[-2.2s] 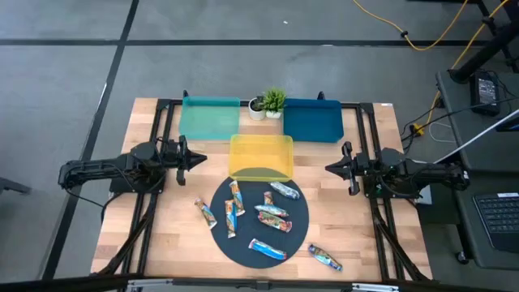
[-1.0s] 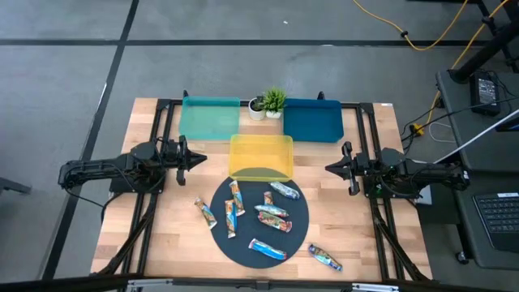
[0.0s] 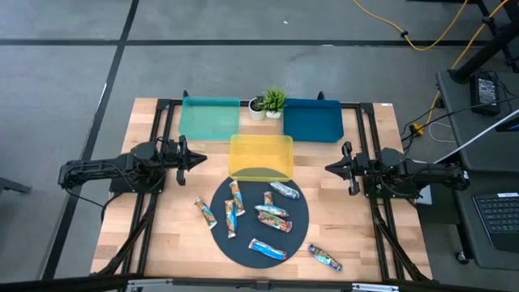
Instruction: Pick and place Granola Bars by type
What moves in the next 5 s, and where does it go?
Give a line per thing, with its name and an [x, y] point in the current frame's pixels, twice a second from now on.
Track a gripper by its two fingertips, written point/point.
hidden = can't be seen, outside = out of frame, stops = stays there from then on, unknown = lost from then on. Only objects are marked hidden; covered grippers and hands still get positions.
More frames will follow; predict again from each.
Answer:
robot's left gripper: [208, 158]/[208, 158] [208, 158]/[208, 159] [208, 158]/[208, 159] [207, 158]/[207, 158] [207, 154]/[207, 154] [196, 140]/[196, 140] [208, 157]/[208, 157] [214, 193]/[214, 193] [214, 204]/[215, 205] [205, 215]/[213, 219] [202, 217]/[217, 219]

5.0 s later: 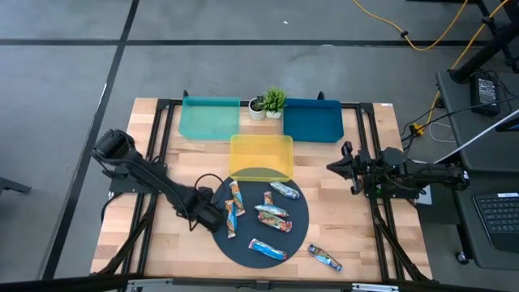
blue and orange granola bar: hidden hidden hidden hidden [214, 154] [216, 152] [219, 146] [227, 138] [239, 138] [243, 140] [243, 140]
robot's left gripper: [202, 217]/[217, 219] [204, 218]/[219, 220] [207, 218]/[214, 219] [206, 212]/[209, 213] [217, 167]/[218, 169] [220, 159]/[221, 161] [222, 155]/[223, 158] [230, 144]/[231, 147] [245, 150]/[245, 152] stops
robot's right gripper: [327, 168]/[327, 167] [327, 169]/[327, 168] [327, 169]/[327, 168] [327, 169]/[327, 168] [329, 165]/[329, 164] [331, 163]/[331, 163] [331, 161]/[330, 158] [318, 143]/[319, 134] [276, 131]/[277, 121] [252, 136]/[250, 127] [245, 139]/[240, 130]

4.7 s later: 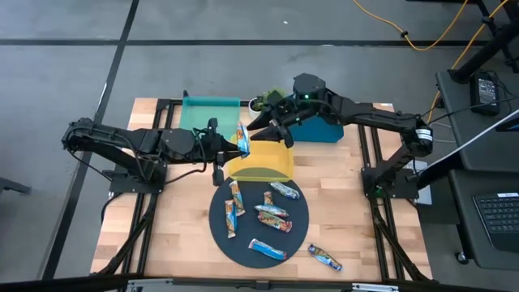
blue and orange granola bar: [242, 140] [244, 140] [245, 141] [246, 143] [247, 146] [248, 147] [249, 147] [249, 147] [250, 147] [251, 148] [270, 145]
robot's left gripper: [246, 150]/[246, 151] [246, 149]/[246, 150] [249, 151]/[249, 152] [251, 150]/[251, 150] [251, 148]/[251, 149] [255, 154]/[255, 155] [255, 151]/[255, 152] [255, 150]/[255, 151] [255, 151]/[255, 153] [250, 152]/[252, 159] [241, 163]/[243, 171]
robot's right gripper: [251, 139]/[247, 130] [242, 139]/[238, 131] [241, 129]/[238, 122] [244, 133]/[240, 126] [244, 132]/[240, 126] [246, 139]/[240, 134] [244, 140]/[240, 135] [244, 140]/[240, 136] [242, 135]/[242, 135] [243, 134]/[243, 134] [256, 140]/[256, 139]

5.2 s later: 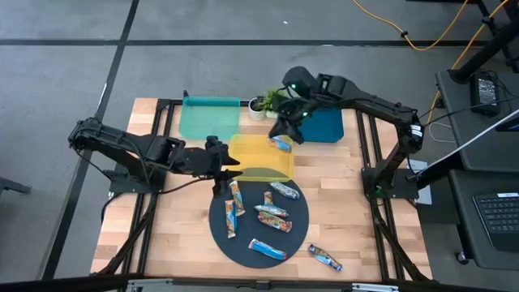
blue and orange granola bar: [279, 144] [310, 112] [319, 118] [324, 127] stops
robot's left gripper: [240, 165]/[242, 172] [240, 164]/[242, 172] [240, 159]/[243, 167] [240, 155]/[243, 162] [240, 155]/[243, 162] [240, 157]/[243, 164] [226, 191]/[230, 195] [225, 218]/[230, 221] [225, 221]/[235, 226] [227, 216]/[237, 221] [228, 217]/[234, 220]
robot's right gripper: [271, 136]/[271, 136] [302, 103]/[302, 103] [313, 109]/[313, 109] [318, 121]/[318, 120] [317, 120]/[318, 118] [312, 106]/[315, 100] [302, 104]/[303, 98] [289, 115]/[289, 108] [288, 118]/[287, 111] stops

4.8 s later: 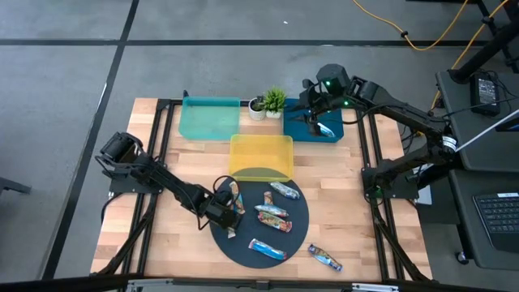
blue and orange granola bar: [230, 219] [229, 214] [228, 209] [233, 182] [238, 161] [239, 153] [239, 150] [240, 147] [242, 148] [242, 152] [255, 140]
robot's left gripper: [226, 216]/[236, 220] [230, 219]/[231, 219] [229, 208]/[230, 208] [236, 181]/[236, 182] [240, 158]/[241, 159] [240, 152]/[241, 152] [240, 151]/[241, 152] [242, 145]/[242, 146] [244, 147]/[244, 147] [239, 150]/[240, 154] [229, 149]/[230, 156]
robot's right gripper: [289, 120]/[288, 112] [289, 120]/[288, 112] [293, 125]/[293, 118] [289, 132]/[288, 126] [271, 130]/[269, 122] [257, 135]/[252, 121] [243, 142]/[237, 129] [240, 144]/[233, 132] [238, 140]/[235, 135] [237, 139]/[235, 135] [248, 128]/[246, 124]

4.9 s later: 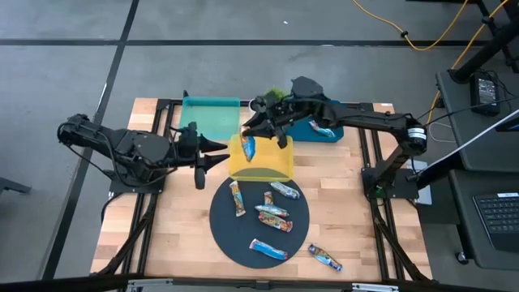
blue and orange granola bar: [247, 144] [287, 122] [318, 106] [315, 113] [310, 122] [308, 125] [306, 126] stops
robot's left gripper: [228, 148]/[230, 155] [233, 155]/[235, 162] [234, 153]/[236, 160] [235, 151]/[237, 158] [235, 150]/[237, 158] [234, 149]/[236, 156] [234, 148]/[236, 155] [234, 158]/[236, 164] [240, 190]/[243, 195] [240, 201]/[245, 204] [236, 210]/[243, 213]
robot's right gripper: [243, 133]/[241, 128] [283, 108]/[284, 103] [313, 91]/[315, 88] [306, 102]/[308, 98] [298, 115]/[300, 112] [297, 119]/[299, 117] [296, 120]/[299, 116] [298, 113]/[302, 108] [300, 95]/[303, 89] [293, 100]/[293, 91] [290, 112]/[289, 102]

